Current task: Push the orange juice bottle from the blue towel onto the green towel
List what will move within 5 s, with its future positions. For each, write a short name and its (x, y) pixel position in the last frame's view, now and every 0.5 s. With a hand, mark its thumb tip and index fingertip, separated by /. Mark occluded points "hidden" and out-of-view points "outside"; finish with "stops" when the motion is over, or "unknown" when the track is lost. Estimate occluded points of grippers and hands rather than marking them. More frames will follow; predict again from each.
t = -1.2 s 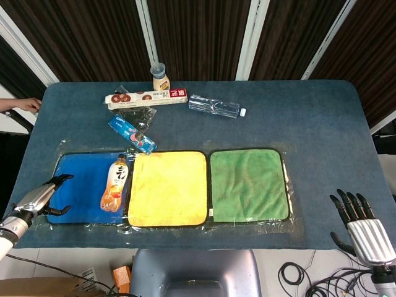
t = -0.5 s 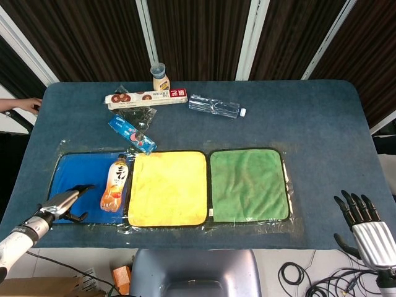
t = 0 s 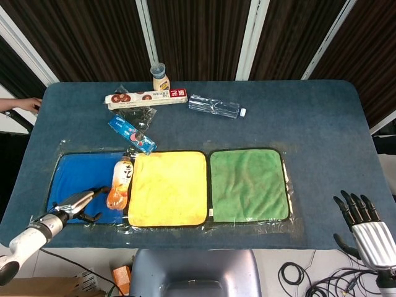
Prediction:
orange juice bottle: (121, 183) (136, 180) (143, 179) (140, 179) (145, 182) (148, 183) (152, 187) (153, 192) (152, 192) (159, 192) (169, 190)
left robot hand: (100, 214)/(109, 188) (114, 216)/(126, 191) (126, 211)/(137, 184) (124, 186)/(130, 161) (132, 187)/(138, 161) (138, 185)/(145, 161) (140, 189)/(147, 166) (131, 197)/(139, 172) (127, 204)/(135, 179) (139, 206)/(150, 182) (151, 203)/(162, 180)

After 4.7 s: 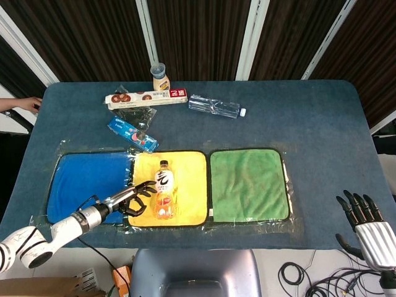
orange juice bottle: (165, 191) (173, 190) (179, 189) (186, 189) (190, 188) (195, 188) (203, 188) (210, 187) (219, 186) (228, 186) (238, 186)
left robot hand: (145, 206)/(155, 183) (156, 200)/(166, 178) (164, 199)/(174, 178) (170, 195)/(180, 174) (173, 196)/(185, 175) (177, 194)/(189, 174) (183, 195)/(195, 177) (189, 194)/(201, 175) (199, 197)/(210, 179) (208, 195)/(219, 178) (217, 197)/(228, 180)
right robot hand: (337, 235)/(337, 197) (338, 234)/(338, 197) (338, 234)/(339, 197) (340, 234)/(341, 196) (341, 234)/(343, 196) (340, 234)/(342, 196) (341, 234)/(343, 196) (342, 234)/(345, 195) (344, 233)/(347, 195) (347, 233)/(352, 195) (355, 234)/(362, 194)

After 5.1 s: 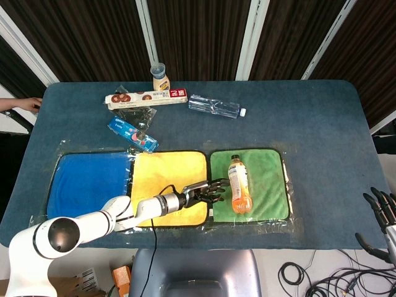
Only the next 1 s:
left robot hand: (219, 197)/(230, 180) (225, 196)/(236, 179) (200, 190)/(213, 170)
right robot hand: (357, 234)/(364, 194) (363, 234)/(373, 194) (358, 235)/(364, 195)

